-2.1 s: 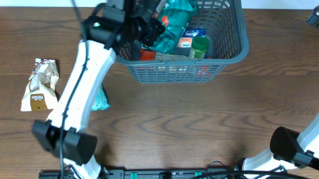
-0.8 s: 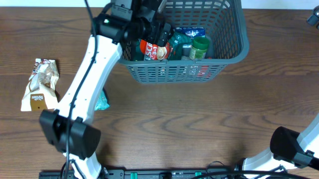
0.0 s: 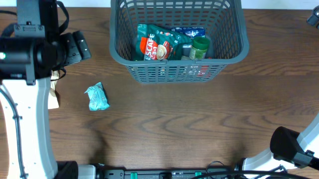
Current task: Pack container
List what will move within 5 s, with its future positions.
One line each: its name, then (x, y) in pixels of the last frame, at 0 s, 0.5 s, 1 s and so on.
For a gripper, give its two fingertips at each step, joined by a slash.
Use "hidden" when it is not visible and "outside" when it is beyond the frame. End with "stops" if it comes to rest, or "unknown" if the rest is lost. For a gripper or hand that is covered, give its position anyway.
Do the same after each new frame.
small teal packet: (98, 97) (98, 97) (98, 97) (98, 97) (98, 98) (97, 64) (96, 30) (104, 17) (123, 34) (143, 50) (144, 56)
robot's left gripper: (46, 56)/(79, 47) (64, 75)/(91, 66) (85, 95)/(108, 87) (91, 98)/(113, 90) (95, 102)/(116, 95) (102, 97)/(104, 96) (84, 35)/(86, 34) (125, 4)/(127, 5) (166, 20)/(167, 21) (158, 21)/(177, 33) (96, 4)/(128, 9)

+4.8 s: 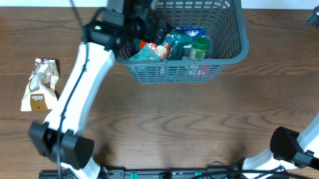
white and brown pouch: (41, 86) (41, 86) (41, 86) (41, 86) (41, 86) (43, 85) (44, 84) (33, 67) (42, 38) (117, 21) (167, 14)
robot's left gripper: (141, 14)/(165, 24) (26, 32)/(62, 23) outside/(33, 49) (17, 64)/(46, 61) (31, 74)/(56, 71) (41, 81)/(64, 79) (52, 79)/(54, 79) (45, 71)/(49, 71) outside outside outside/(187, 3)

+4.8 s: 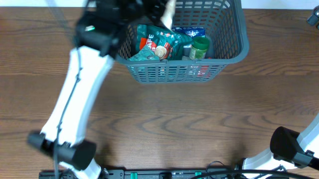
white and brown pouch: (162, 11) (173, 18) (184, 24) (180, 27) stops
robot's left gripper: outside (183, 13)/(186, 16) (175, 6)/(193, 24) outside/(129, 8) (17, 29)/(71, 41) outside/(38, 94) outside/(34, 129) (44, 99)/(74, 90) (64, 99)/(89, 91) (69, 102)/(93, 94) (73, 105)/(96, 97)

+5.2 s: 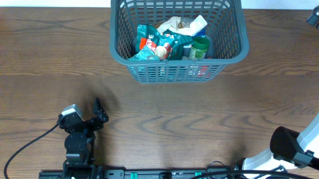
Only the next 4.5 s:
robot's right gripper: outside outside outside outside outside (261, 74)/(299, 76) (235, 93)/(265, 93) (231, 97)/(258, 97) (228, 100)/(253, 102) (228, 100)/(253, 102)

